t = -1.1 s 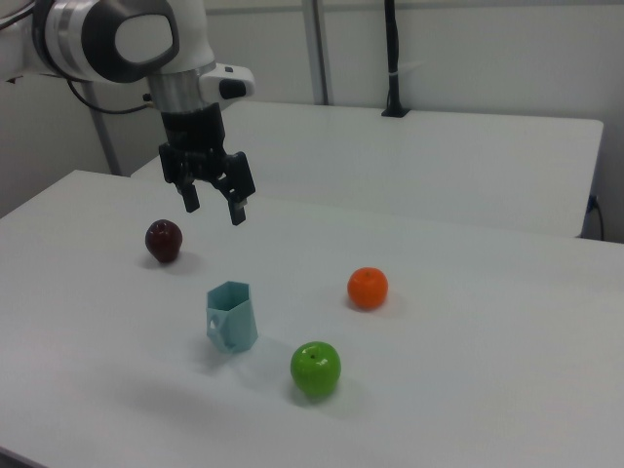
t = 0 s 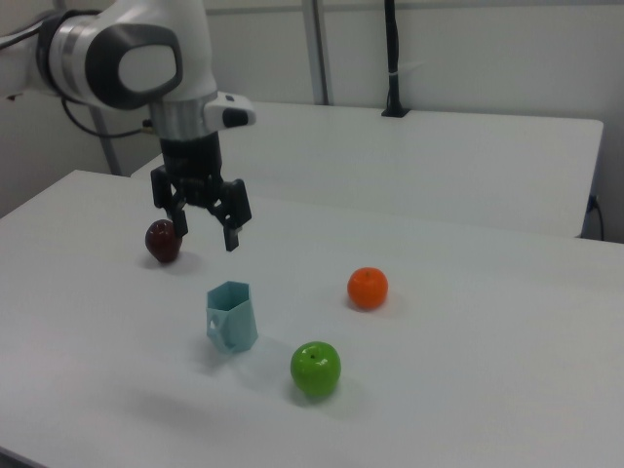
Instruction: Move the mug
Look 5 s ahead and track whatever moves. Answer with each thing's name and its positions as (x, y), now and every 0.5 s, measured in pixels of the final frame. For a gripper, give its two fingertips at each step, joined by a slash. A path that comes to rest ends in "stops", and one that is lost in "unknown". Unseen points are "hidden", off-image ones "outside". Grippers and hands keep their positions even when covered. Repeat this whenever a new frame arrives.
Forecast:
light blue mug: (231, 318) (231, 318) (231, 318) (231, 318) (231, 318) (231, 318) (231, 318) (234, 315) (238, 311) (258, 293) (277, 276)
gripper: (235, 248)/(188, 237) (213, 299)/(168, 287) (230, 308)/(185, 297) (240, 326)/(201, 316) (235, 331)/(197, 323) (235, 339)/(202, 332) (233, 343)/(207, 338) (228, 344)/(212, 341) (227, 340)/(215, 338) (241, 301)/(231, 298) (268, 277)/(259, 274)

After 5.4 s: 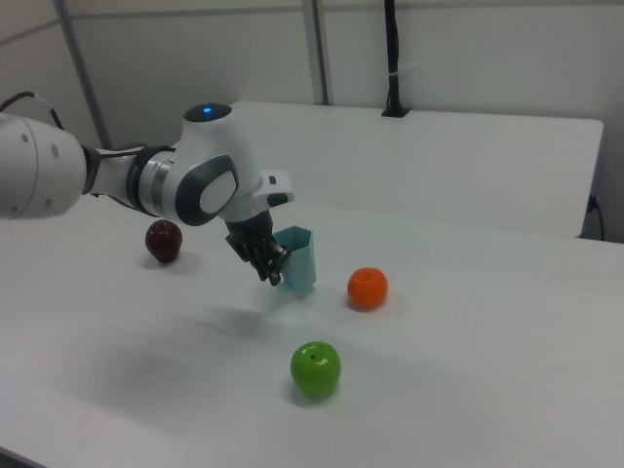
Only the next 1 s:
gripper: (281, 285)/(272, 281) (286, 289)/(271, 284) (290, 282)/(259, 272)

